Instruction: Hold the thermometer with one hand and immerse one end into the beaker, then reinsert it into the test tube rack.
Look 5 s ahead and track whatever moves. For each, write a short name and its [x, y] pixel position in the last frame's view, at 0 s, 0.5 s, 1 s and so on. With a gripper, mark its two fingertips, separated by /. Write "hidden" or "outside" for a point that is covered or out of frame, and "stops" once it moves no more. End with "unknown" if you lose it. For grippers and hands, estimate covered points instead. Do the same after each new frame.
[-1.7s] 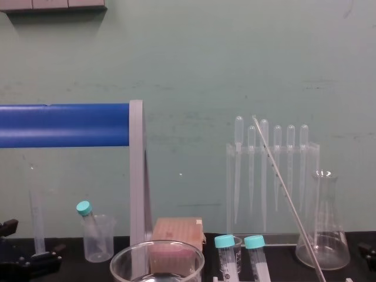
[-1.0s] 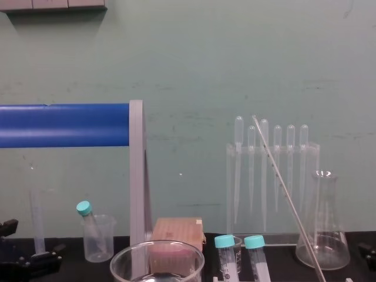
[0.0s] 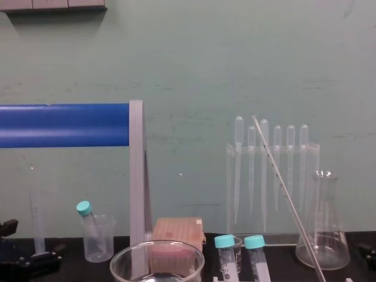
right gripper: [361, 248]/[375, 236] [364, 195]/[375, 185] [344, 133]/[366, 124] [283, 88]/[330, 81] [247, 122]/[292, 117] [242, 151]/[285, 147] [241, 161]/[284, 156] [241, 165]/[283, 161] [243, 166]/[280, 163] [247, 166]/[276, 163] [252, 165]/[272, 163]

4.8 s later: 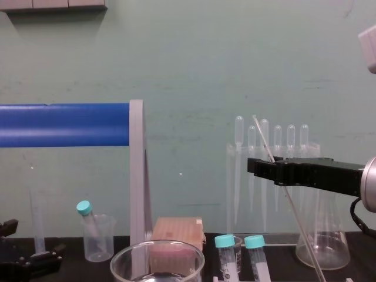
glass thermometer: [300, 226] [301, 227] [301, 227] [301, 205] [303, 142] [285, 87] [242, 68] [200, 60] [170, 80] [139, 122] [137, 148]
right gripper: [250, 165]/[274, 163] [256, 165]/[270, 164] [261, 164]/[266, 164] [266, 137]/[270, 137] [276, 72]/[281, 72] [264, 22]/[269, 22] [221, 8]/[226, 8] [177, 0]/[182, 0] [144, 0]/[149, 0] [109, 37]/[113, 36] [105, 70]/[110, 69]

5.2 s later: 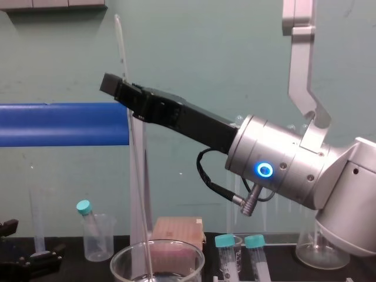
glass thermometer: [136, 158] [138, 173] [140, 188] [140, 191] stops
right gripper: [104, 83]/[109, 82] [106, 98]/[111, 96] [109, 112]/[113, 111] [109, 115]/[113, 114] stops

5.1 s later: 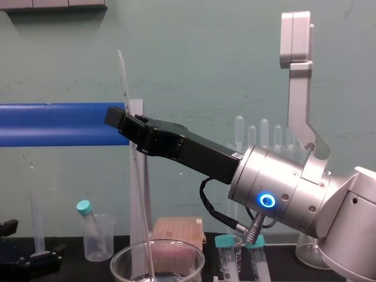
glass thermometer: [140, 191] [140, 191] [140, 191] [140, 191] [140, 191] [140, 191] [140, 191] [140, 191] [140, 189] [146, 153] [184, 75]
right gripper: [108, 115]/[113, 114] [108, 115]/[113, 114] [108, 115]/[113, 114] [108, 115]/[113, 114] [108, 115]/[113, 114] [108, 115]/[113, 114] [108, 115]/[113, 114] [108, 115]/[113, 114] [109, 113]/[113, 112] [118, 76]/[123, 75] [164, 0]/[169, 0]

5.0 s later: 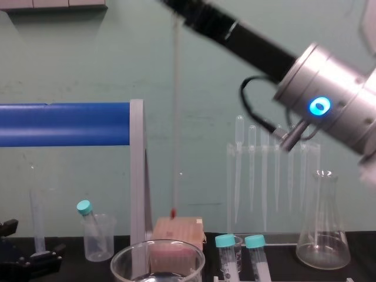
glass thermometer: [177, 75] [288, 77] [338, 117] [332, 159] [318, 182] [308, 201] [308, 214] [308, 222] [308, 225] [309, 225] [303, 226]
right gripper: [157, 0]/[162, 0] [266, 0]/[271, 0] [315, 40]/[320, 39] [308, 82]/[313, 81] [290, 104]/[295, 103] [276, 124]/[281, 122] [274, 137]/[278, 136] [272, 145]/[277, 144] [272, 148]/[276, 147] [269, 147]/[280, 146] [260, 147]/[285, 146]

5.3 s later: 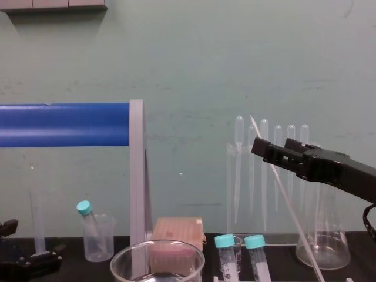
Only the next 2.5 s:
right gripper: [255, 146]/[288, 146] [277, 127]/[317, 125] [358, 157]/[375, 156] [373, 211]/[375, 208] stops

